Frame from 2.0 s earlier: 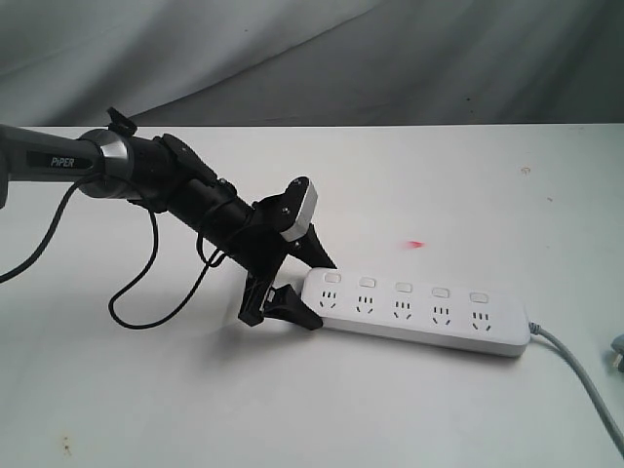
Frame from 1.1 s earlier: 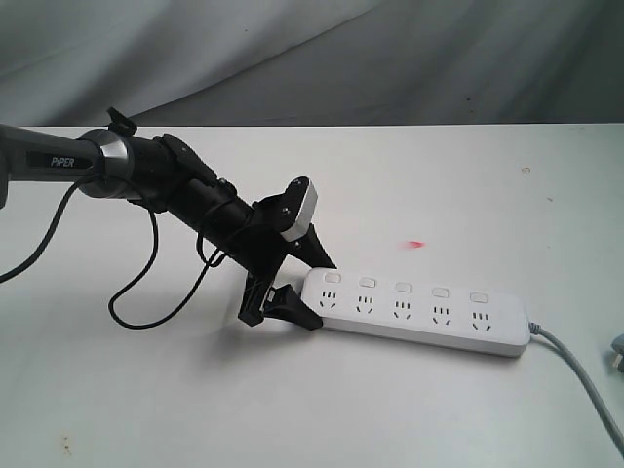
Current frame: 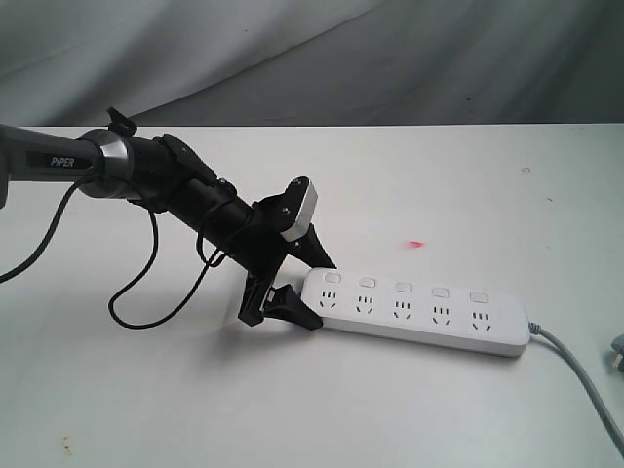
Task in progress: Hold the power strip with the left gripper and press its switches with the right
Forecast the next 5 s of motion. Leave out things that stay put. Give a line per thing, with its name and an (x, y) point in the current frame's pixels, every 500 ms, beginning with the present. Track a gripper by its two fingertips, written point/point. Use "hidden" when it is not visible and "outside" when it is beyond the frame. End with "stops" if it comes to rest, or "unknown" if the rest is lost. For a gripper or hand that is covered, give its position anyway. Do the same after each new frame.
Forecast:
robot's left gripper: (333, 275)/(321, 325) (333, 275)/(321, 325) (333, 275)/(321, 325) (333, 275)/(321, 325) (333, 275)/(321, 325) (333, 275)/(321, 325) (330, 273)/(318, 324) (328, 151)/(321, 215) (202, 41)/(202, 63) outside outside

